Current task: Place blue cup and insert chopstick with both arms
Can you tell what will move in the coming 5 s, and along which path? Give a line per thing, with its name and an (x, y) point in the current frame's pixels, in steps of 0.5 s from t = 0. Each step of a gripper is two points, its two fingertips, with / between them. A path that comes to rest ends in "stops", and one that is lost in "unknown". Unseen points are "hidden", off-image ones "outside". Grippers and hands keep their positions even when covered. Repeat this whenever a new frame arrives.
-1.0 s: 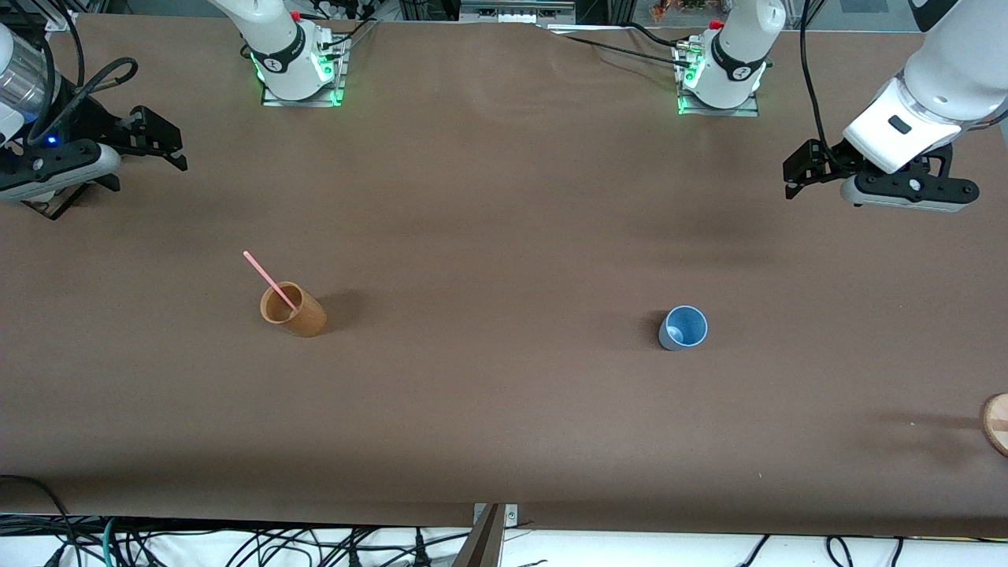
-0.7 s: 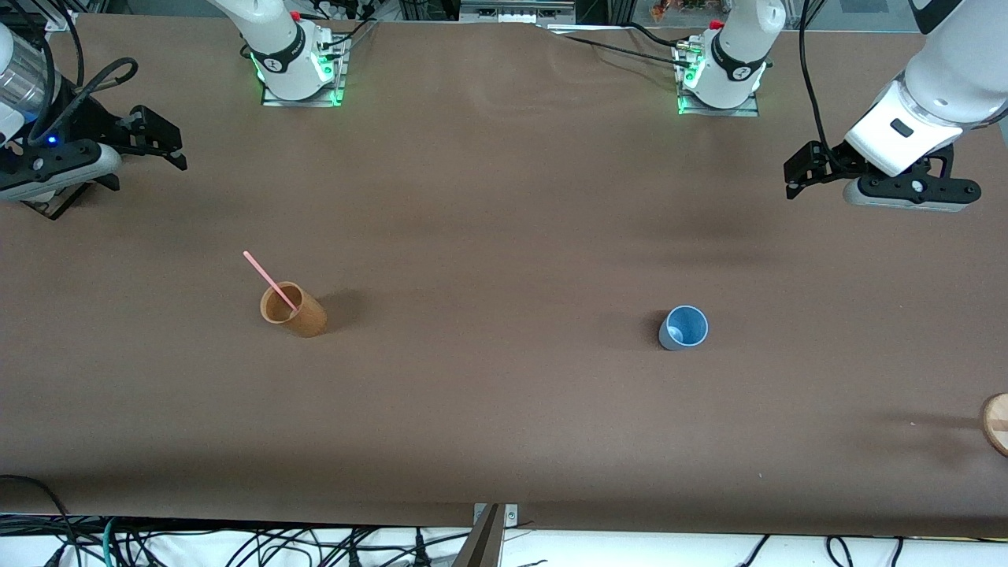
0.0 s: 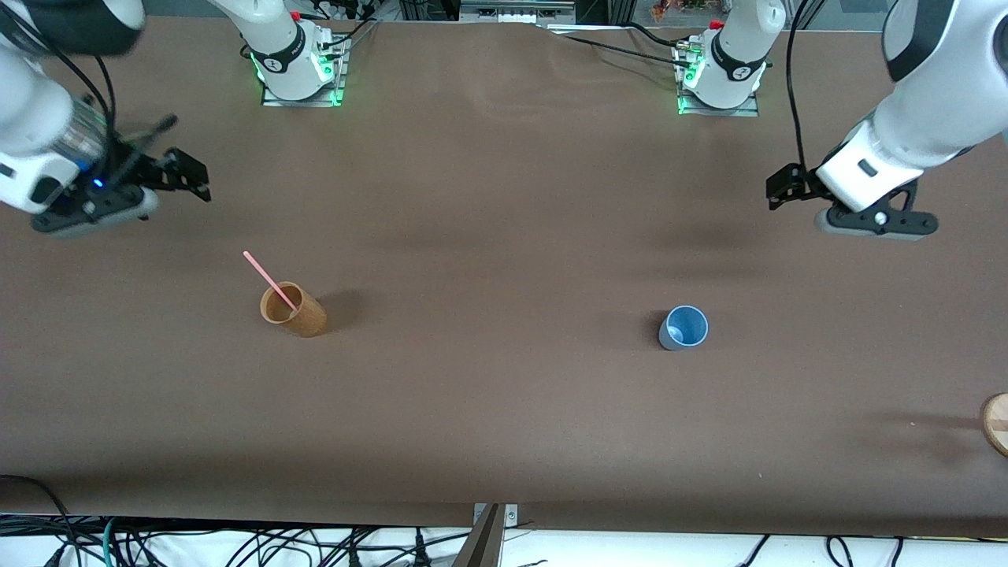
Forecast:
blue cup: (682, 328) (682, 328) (682, 328) (675, 325) (628, 300) (541, 252) (525, 240) stops
pink chopstick: (272, 283) (272, 283) (272, 283) (271, 284) (267, 278) (264, 255) (269, 234) (335, 228) (421, 217) (504, 208) (521, 211)
robot's left gripper: (772, 205)/(830, 210) (725, 262)/(777, 270) (688, 314)/(733, 323) (693, 325)/(706, 327) (646, 311)/(649, 311) (544, 244)/(548, 244) (533, 243)/(559, 244) (577, 241)/(628, 241) (740, 276)/(799, 283) (816, 260)/(881, 263) (803, 221)/(865, 224)
robot's right gripper: (149, 216)/(207, 199) (215, 272)/(263, 256) (242, 281)/(280, 268) (262, 275)/(266, 273) (256, 266)/(260, 264) (227, 211)/(231, 209) (232, 191)/(238, 189) (304, 191)/(309, 189) (409, 175)/(414, 174) (500, 171)/(505, 171) (516, 176)/(520, 176)

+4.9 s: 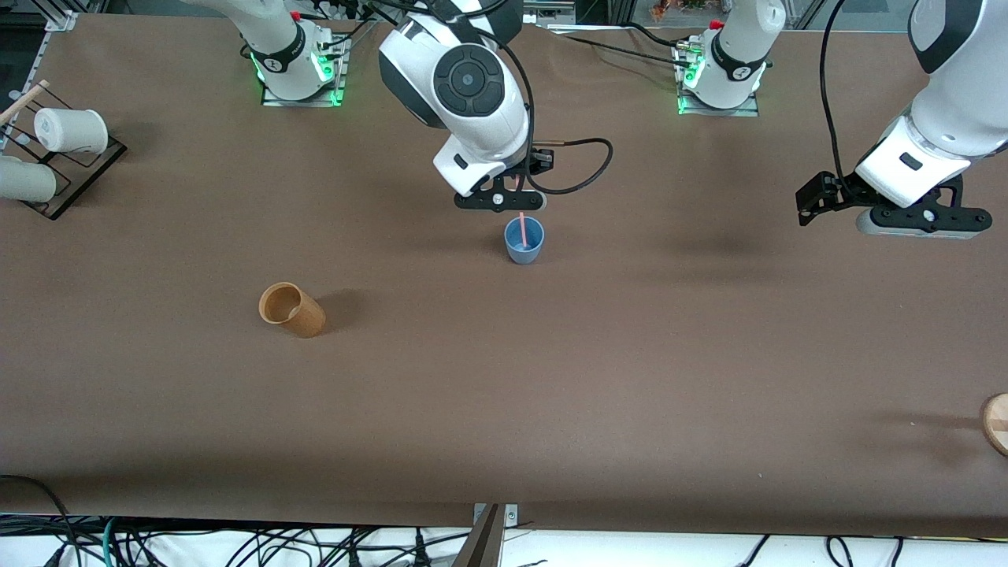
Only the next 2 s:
robot's right gripper: (515, 175)/(520, 175) (517, 183)/(521, 183) (515, 181)/(521, 181) (489, 189)/(524, 190) (336, 241)/(391, 238)

